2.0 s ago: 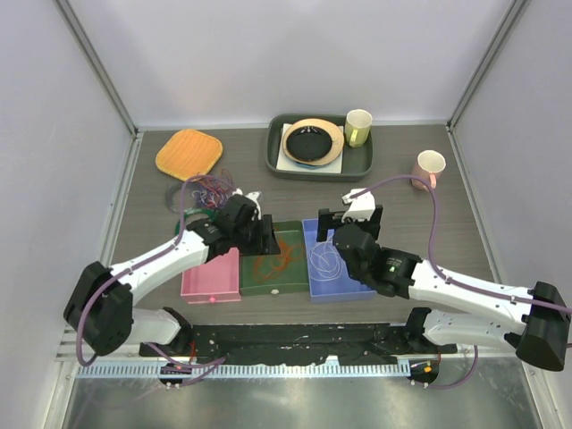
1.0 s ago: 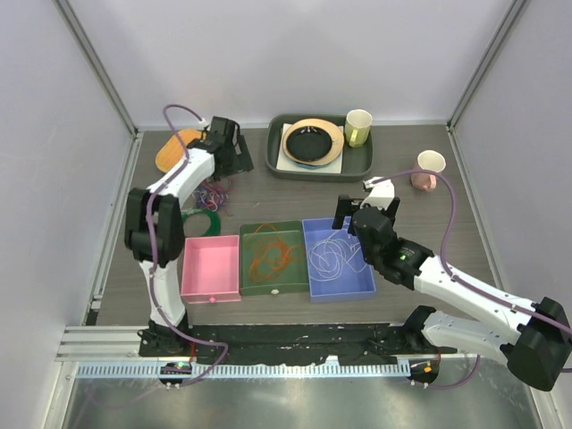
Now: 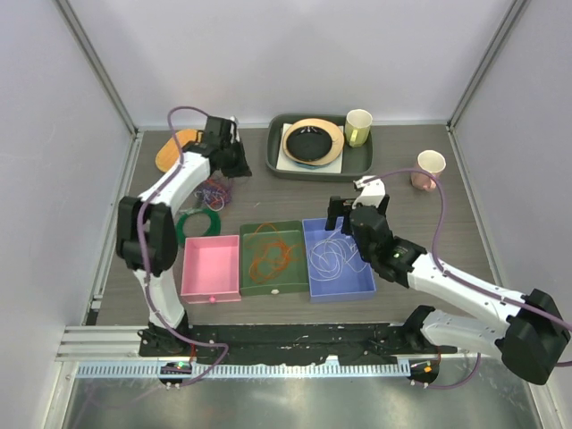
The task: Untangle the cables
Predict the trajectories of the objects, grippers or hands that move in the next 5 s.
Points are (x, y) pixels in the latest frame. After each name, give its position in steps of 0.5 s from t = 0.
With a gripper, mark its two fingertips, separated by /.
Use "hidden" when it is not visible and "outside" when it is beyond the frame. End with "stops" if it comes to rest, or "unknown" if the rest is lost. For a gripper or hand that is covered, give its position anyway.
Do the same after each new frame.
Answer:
purple cable: (215, 189) (252, 179) (257, 177) (253, 163) (256, 155) (269, 130) (241, 189) (228, 233) (215, 263) (211, 267) (211, 269)
purple cable: (214, 192) (251, 189) (256, 197) (257, 197) (261, 196) stops
purple cable: (214, 192) (251, 190) (256, 198) (257, 198) (261, 197) (264, 199) (265, 199) hidden hidden (265, 199) (265, 199)
white cable: (213, 197) (248, 194) (255, 201) (254, 202) (258, 200) (260, 201) (260, 201) hidden hidden (260, 201) (260, 201)
orange cable: (216, 189) (246, 190) (254, 198) (254, 198) (258, 198) stops
thin black cable: (214, 191) (249, 188) (255, 196) (255, 196) (259, 195) (261, 196) (262, 197) hidden hidden (262, 197) (262, 197)
robot's left gripper: (251, 173)/(251, 173) (265, 130)/(266, 130) (267, 130)/(267, 130) (260, 114)/(260, 114) (235, 117)/(235, 117) (234, 121)/(234, 121) (243, 178)/(243, 178) (226, 215)/(227, 215) (208, 242)/(208, 242) (197, 256)/(199, 254) (188, 264)/(206, 246)
robot's right gripper: (330, 209)/(362, 207) (290, 210)/(316, 196) (266, 192)/(286, 173) (260, 195)/(264, 190) (279, 146)/(279, 145) (311, 68)/(312, 68) (256, 152)/(257, 152) (223, 201)/(223, 201) (212, 225)/(212, 225) (209, 245)/(214, 241) (216, 253)/(230, 239)

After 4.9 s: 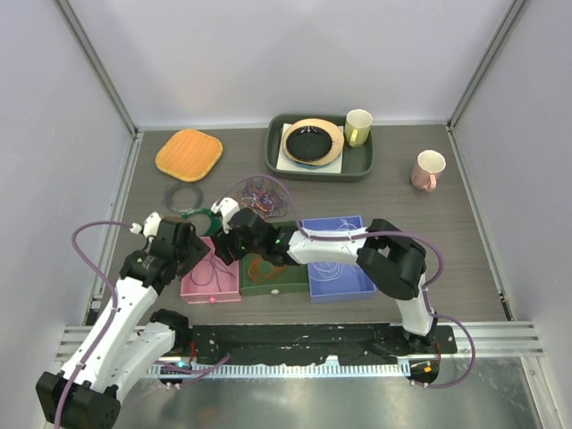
purple cable: (264, 198) hidden (264, 198) (264, 198) (265, 199) (265, 199) (267, 195) (279, 182) (308, 168) (337, 155) (337, 171)
purple cable: (265, 199) hidden (265, 199) (265, 199) (266, 199) (266, 199) (267, 197) (273, 189) (284, 178) (294, 168) (282, 190)
white cable: (260, 201) hidden (260, 201) (260, 201) (261, 202) (261, 203) (259, 203) (256, 202) (250, 201) (244, 201) (236, 201)
orange cable: (260, 198) (260, 198) (260, 198) (260, 198) (262, 199) (262, 200) (259, 198) (252, 194) (243, 192) (233, 190) (227, 190)
thin black cable: (262, 197) hidden (262, 197) (262, 197) (262, 197) (262, 197) (261, 194) (258, 186) (253, 175) (248, 165) (236, 168)
robot's left gripper: (189, 264)/(205, 248) (192, 214)/(217, 193) (230, 199)/(256, 188) (234, 202)/(250, 196) (244, 203)/(245, 203) (244, 188)/(244, 188) (243, 187)/(243, 187) (207, 178)/(208, 178) (182, 172)/(182, 172) (191, 174)/(192, 174) (188, 175)/(188, 174)
robot's right gripper: (216, 254)/(230, 241) (230, 201)/(257, 184) (294, 183)/(322, 178) (295, 188)/(323, 183) (290, 193)/(316, 185) (267, 196)/(286, 186) (274, 201)/(275, 201) (316, 162)/(316, 162) (375, 132)/(376, 132) (407, 131)/(408, 131) (376, 155)/(378, 154)

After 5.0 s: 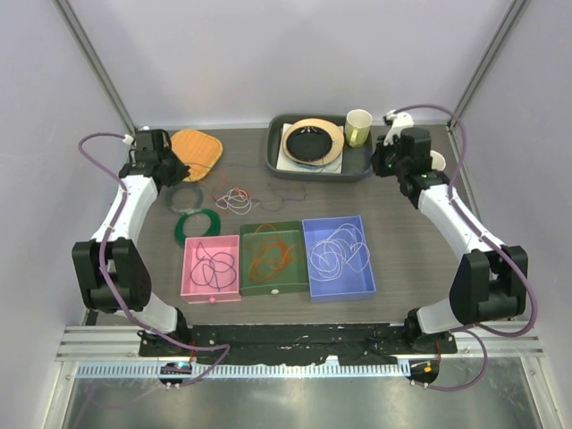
purple cable: (335, 174) (324, 189) (312, 203) (304, 200) (277, 166) (273, 125) (269, 115) (271, 109) (299, 102) (343, 99) (327, 120)
purple cable: (280, 194) (276, 199) (273, 203) (272, 202) (266, 197) (265, 202) (270, 204) stops
thin black cable: (234, 169) (228, 164) (221, 159) (216, 160) (209, 169) (209, 169) hidden (209, 169) stops
robot's left gripper: (188, 173)/(188, 173) (192, 157)/(192, 157) (192, 150)/(192, 150) (181, 156)/(195, 146) (198, 165)/(220, 156) (237, 161)/(260, 161) (265, 169)/(287, 174) (273, 165)/(273, 165) (203, 173)/(203, 173) (198, 181)/(208, 174) (193, 165)/(218, 152)
robot's right gripper: (370, 161)/(374, 160) (307, 184)/(325, 168) (249, 184)/(260, 166) (257, 181)/(258, 181) (262, 92)/(263, 92) (262, 37)/(263, 37) (265, 30)/(266, 30) (277, 26)/(278, 26) (362, 23)/(363, 23) (399, 28)/(400, 28) (352, 59)/(353, 59)

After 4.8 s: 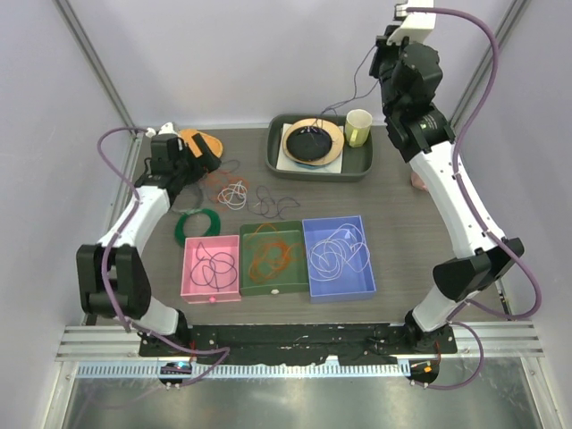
purple cable: (341, 101) (296, 159) (260, 186) (211, 225) (208, 244) (209, 255) (209, 270) (211, 271) (212, 271) (213, 266) (214, 265)
robot's left gripper: (195, 174)/(219, 160) (185, 177)/(209, 159) (161, 225)/(182, 198) (155, 231)/(176, 204) (151, 232)/(172, 204) (151, 233)/(172, 205) (151, 232)/(172, 205) (152, 232)/(173, 205) (154, 229)/(175, 202) (170, 220)/(193, 196) (200, 201)/(223, 184)
robot's right gripper: (381, 40)/(382, 40) (289, 107)/(290, 106) (237, 142)/(238, 142) (192, 169)/(193, 168) (197, 194)/(198, 194) (205, 220)/(206, 220) (209, 256)/(209, 256) (210, 263)/(218, 252) (209, 262)/(222, 242) (225, 243)/(247, 218) (265, 184)/(291, 173)

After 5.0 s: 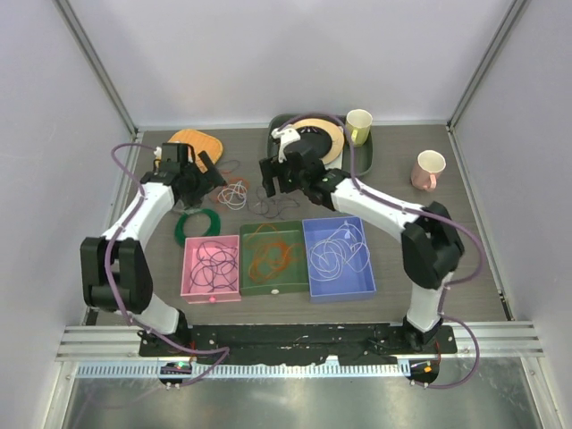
purple cable: (272, 204) (272, 204) (274, 193) (281, 156) (296, 126) (302, 107) (305, 99) (289, 98) (254, 131) (228, 193) (213, 250)
white cable: (232, 196) (232, 196) (233, 195) (248, 195) (293, 203) (306, 205) (306, 204) (298, 197) (291, 192) stops
orange cable: (225, 187) (225, 187) (228, 188) (245, 191) (290, 203) (301, 207) (300, 206) (290, 198) (283, 193) stops
robot's left gripper: (201, 200)/(224, 183) (206, 200)/(229, 185) (209, 200)/(231, 185) (208, 199)/(231, 183) (218, 182)/(244, 175) (282, 177)/(306, 188) (310, 175)/(315, 176) (274, 119)/(275, 119) (236, 100)/(237, 100) (220, 195)/(220, 195) (201, 251)/(210, 243)
robot's right gripper: (264, 185)/(289, 175) (260, 202)/(273, 195) (275, 196)/(276, 196) (297, 112)/(297, 112) (299, 75)/(299, 75) (301, 62)/(301, 61) (311, 38)/(312, 38) (322, 74)/(323, 74) (304, 110)/(304, 110) (235, 178)/(235, 177) (212, 221)/(212, 221)

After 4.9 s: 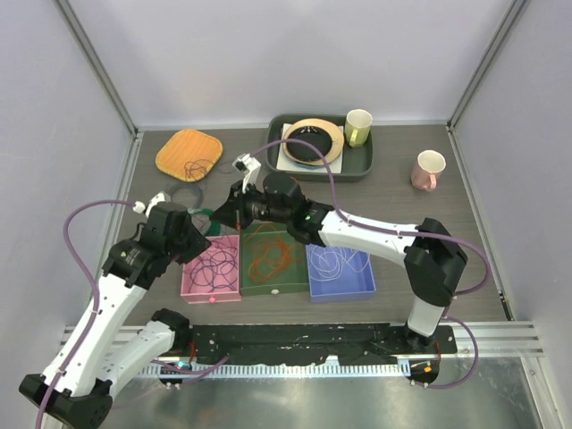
purple cable: (213, 249) (215, 258) (220, 257) (220, 222) (218, 180) (214, 206) (212, 248) (213, 262) stops
robot's left gripper: (203, 246)/(209, 242) (188, 260)/(215, 240) (185, 278)/(216, 261) (186, 280)/(218, 265) (192, 278)/(223, 266) (183, 249)/(215, 235) (156, 238)/(188, 216) (157, 246)/(187, 222) (167, 238)/(196, 215) (174, 213)/(198, 190) (182, 181)/(208, 169)
robot's right gripper: (212, 217)/(212, 216) (223, 232)/(223, 231) (225, 225)/(225, 225) (216, 176)/(217, 176) (212, 123)/(213, 123) (207, 165)/(207, 165) (199, 217)/(199, 217) (213, 243)/(214, 243) (214, 250)/(223, 244) (220, 229)/(239, 217) (267, 201)/(289, 196)

